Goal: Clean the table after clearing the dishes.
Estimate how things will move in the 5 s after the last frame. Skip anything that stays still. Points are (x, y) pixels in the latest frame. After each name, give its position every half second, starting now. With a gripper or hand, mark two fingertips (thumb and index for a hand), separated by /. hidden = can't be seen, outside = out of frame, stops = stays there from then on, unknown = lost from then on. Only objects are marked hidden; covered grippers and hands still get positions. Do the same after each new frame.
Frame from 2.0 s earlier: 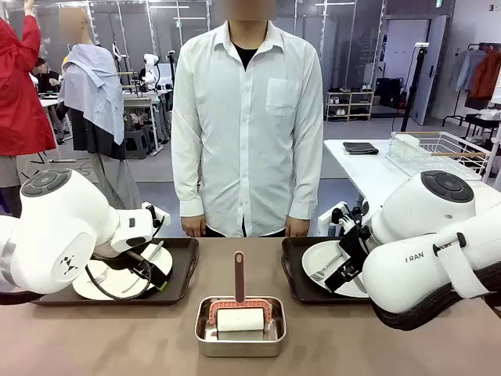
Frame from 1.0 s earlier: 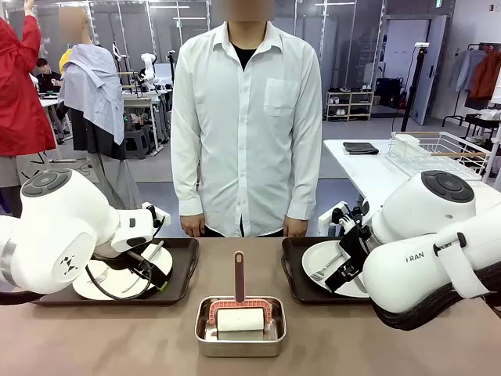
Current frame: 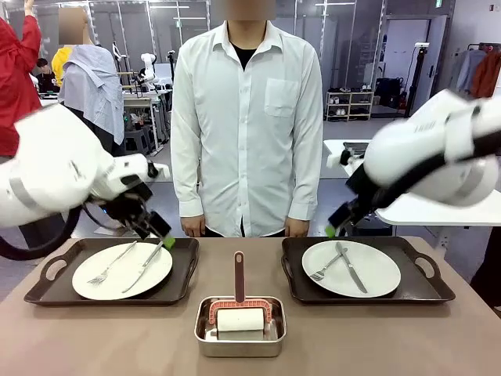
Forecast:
dark brown tray: (365, 270) (365, 270) (365, 270) (365, 270) (365, 270) (361, 267) (350, 260) (334, 238) (339, 204) (361, 179) (366, 172)
white plate: (351, 269) (351, 269) (351, 269) (351, 269) (351, 269) (347, 265) (339, 257) (326, 236) (335, 203) (358, 179) (362, 171)
silver fork: (329, 265) (329, 265) (329, 265) (329, 265) (329, 265) (326, 262) (318, 255) (309, 237) (323, 207) (353, 182) hidden
silver knife: (352, 268) (352, 268) (352, 268) (352, 268) (352, 268) (348, 265) (340, 256) (327, 235) (334, 203) (360, 179) hidden
hand on the left: (204, 233)/(197, 240) (202, 233)/(196, 240) (200, 234)/(195, 241) (204, 235)/(199, 243) (235, 234)/(234, 245) (271, 235)/(274, 246) (270, 242)/(270, 252) (270, 237)/(268, 245) (304, 213)/(299, 221) (354, 190)/(349, 197) (365, 179)/(360, 186)
hand on the right: (287, 234)/(293, 241) (287, 234)/(294, 241) (285, 233)/(292, 240) (291, 226)/(296, 235) (342, 219)/(346, 229) (400, 223)/(408, 231) (392, 226)/(404, 234) (370, 210)/(380, 216) (346, 179)/(358, 182) (342, 158)/(352, 160) outside
robot's left gripper: (170, 244)/(148, 236) (109, 196)/(103, 207) (3, 201)/(1, 220) outside stops
robot's right gripper: (352, 222)/(329, 232) (399, 209)/(382, 195) outside outside outside outside outside outside outside outside (414, 218)/(397, 202)

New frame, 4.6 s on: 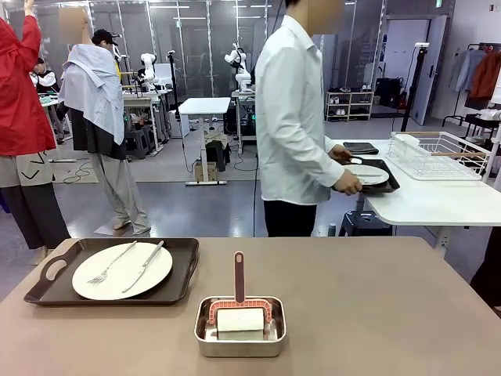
dark brown tray: (365, 175) (366, 171) (368, 166) (370, 165) (372, 164) (373, 164) (373, 164) (373, 164) hidden hidden hidden
white plate: (361, 175) (363, 170) (365, 165) (367, 164) (368, 164) (369, 164) (369, 164) (369, 164) hidden hidden hidden
silver fork: (357, 178) hidden hidden hidden hidden (365, 166) (365, 166) (365, 166) hidden hidden hidden
silver knife: (362, 175) hidden hidden hidden hidden (371, 164) (371, 164) hidden hidden (377, 112) (381, 110)
dark grey cloth: (361, 148) (361, 148) (361, 148) (361, 148) (361, 148) hidden (361, 148) hidden hidden (364, 116) (372, 113)
hand on the left: (361, 186)/(356, 193) (366, 177)/(361, 184) (370, 169)/(366, 176) (373, 163)/(371, 170) (366, 153)/(368, 159) outside (362, 161)/(368, 164) outside outside outside (364, 112)/(368, 117)
robot's right gripper: outside (393, 223)/(375, 209) (352, 234)/(334, 228) (355, 233)/(337, 227) (342, 228)/(327, 225) (289, 233)/(284, 237) (268, 247)/(268, 250) (254, 257)/(254, 259) (244, 268)/(241, 274) (244, 282)/(243, 284) (239, 279)/(238, 280)

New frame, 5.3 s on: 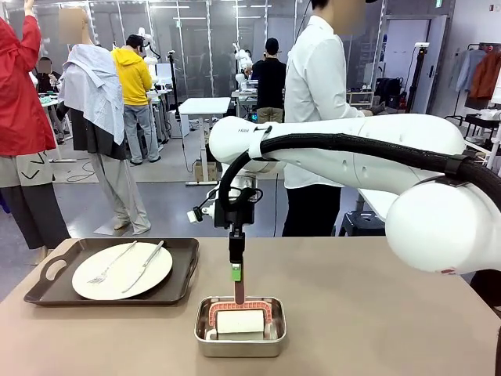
pink lint roller: (240, 305) (239, 302) (239, 257) (286, 234) (326, 245) (329, 253) (324, 257) (317, 265) (304, 277) (320, 280) (344, 280)
silver fork: hidden hidden (365, 166) (365, 166) (365, 166) (376, 137) (381, 125) (385, 116) (390, 113) (398, 126) (407, 143)
silver knife: (380, 109) hidden hidden (423, 135) hidden hidden hidden hidden hidden hidden hidden
dark grey cloth: (374, 112) (369, 102) (355, 119) (344, 132) (359, 127) (366, 129) (372, 127) (375, 125) (374, 123) (363, 125) (349, 128)
hand on the left: (369, 112)/(373, 117) outside (407, 137)/(413, 140) (415, 137)/(412, 145) (359, 158)/(363, 163) (377, 136)/(376, 144) (378, 123)/(377, 131) (380, 116)/(380, 123) (386, 115)/(386, 122) (396, 125)/(395, 131) (409, 136)/(406, 143)
robot's right gripper: (237, 280)/(236, 281) (236, 278)/(236, 278) (236, 230)/(232, 231) (295, 211)/(288, 211) (344, 226)/(337, 223) (349, 238)/(343, 234) (351, 233)/(345, 229) (338, 251)/(333, 246) (322, 263)/(317, 258) (328, 267)/(324, 263) (364, 266)/(359, 262)

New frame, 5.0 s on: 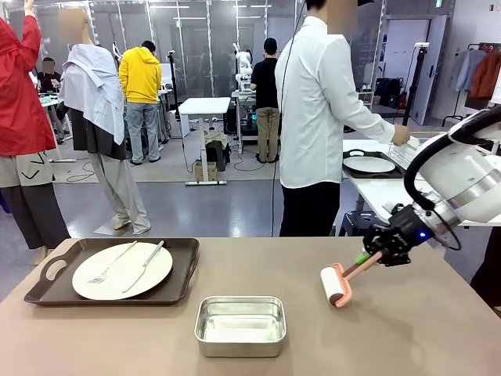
pink lint roller: (344, 280) (373, 279) (402, 277) (408, 268) (409, 257) (409, 255) (409, 255) (409, 255) (337, 228) (262, 262) (236, 273)
white plate: (369, 164) (367, 157) (365, 149) (373, 141) (383, 134) (403, 132) (426, 127) hidden (456, 137) (461, 142) (462, 143)
dark grey cloth: (349, 128) (360, 133) (371, 137) (371, 134) (368, 129) (366, 124) (369, 121) (357, 133) hidden hidden (359, 143)
hand on the left: (409, 136)/(406, 143) (391, 139)/(389, 146) (373, 141)/(372, 149) (375, 136)/(374, 144) (381, 128)/(381, 137) (397, 127)/(395, 136) (422, 118)/(423, 126) (447, 118)/(449, 127) (467, 125)/(465, 137) (459, 142)/(455, 152) (341, 181)/(348, 189)
robot's right gripper: (364, 266)/(359, 262) (405, 265)/(399, 262) (425, 261)/(417, 258) (420, 237)/(412, 235) (424, 230)/(416, 228) (424, 232)/(416, 230) (424, 232)/(416, 230) (424, 232)/(416, 230) (356, 207)/(350, 208) (261, 229)/(258, 234) (229, 249)/(227, 255)

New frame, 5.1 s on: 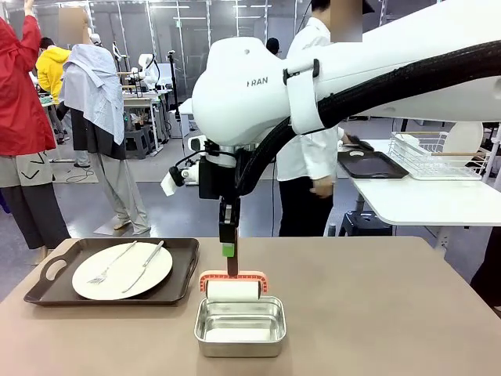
pink lint roller: (233, 274) (236, 282) (237, 292) (239, 302) stops
hand on the left: (312, 190)/(322, 197) (316, 186)/(324, 188) (317, 187)/(325, 190) (318, 189)/(326, 192) (277, 199)/(272, 204) (203, 213)/(199, 220) (206, 215)/(202, 222) (211, 225)/(208, 232) (216, 231)/(212, 237) (176, 232)/(171, 239) (176, 234)/(171, 242)
hand on the right: (346, 142)/(353, 143) (344, 144)/(351, 145) outside outside (312, 179)/(314, 186) (288, 201)/(289, 210) (292, 217)/(295, 224) (294, 232)/(299, 238) (298, 233)/(304, 241) (264, 234)/(270, 242) (262, 235)/(268, 243)
robot's right gripper: (229, 249)/(228, 254) (230, 256)/(229, 261) (233, 271)/(233, 276) (235, 279)/(234, 284) (237, 265)/(235, 282) (235, 259)/(234, 277) (236, 258)/(234, 276) (236, 257)/(234, 275) (236, 256)/(234, 274) (270, 197)/(257, 195) (399, 187)/(388, 163)

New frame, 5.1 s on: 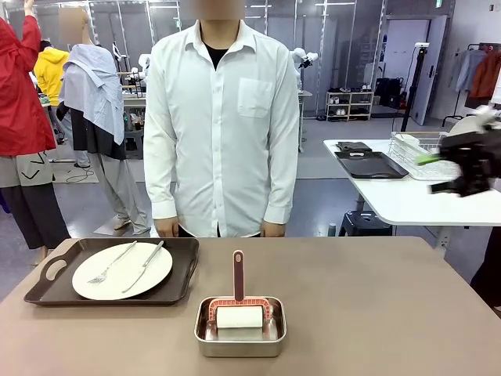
dark brown tray: (115, 272) (115, 272) (115, 272) (167, 252) (219, 233) (317, 194) (362, 163) (364, 153) (367, 158) (371, 161) (372, 161)
white plate: (122, 271) (122, 271) (122, 271) (170, 251) (219, 231) (317, 191) (358, 161) (359, 150) (364, 155) (369, 160) (370, 161)
silver fork: (112, 264) (112, 264) (112, 264) (160, 245) (207, 226) (305, 192) (352, 163) (356, 153) (361, 157) (365, 163) (367, 164)
silver knife: (144, 267) (144, 267) (144, 267) (186, 248) (229, 228) (319, 189) (357, 159) (358, 148) (363, 154) (367, 160) (369, 161)
hand on the left: (176, 234)/(171, 242) (131, 238)/(120, 242) (85, 242)/(69, 243) (128, 226)/(114, 230) (171, 211)/(160, 218) (266, 196)/(263, 205) (346, 179)/(340, 186) (369, 165)/(365, 175) (367, 166)/(362, 175) (367, 171)/(361, 178) (369, 172)/(363, 179)
hand on the right: (261, 235)/(268, 243) (227, 240)/(234, 248) (193, 246)/(201, 253) (228, 229)/(236, 234) (262, 212)/(272, 215) (316, 176)/(324, 176) (320, 158)/(330, 157) outside outside outside outside
robot's left gripper: outside outside outside outside outside outside (5, 192)/outside (142, 241)/(135, 229) (168, 275)/(165, 250) (167, 272)/(163, 249) (192, 246)/(193, 224)
robot's right gripper: (423, 189)/(412, 163) outside outside outside stops

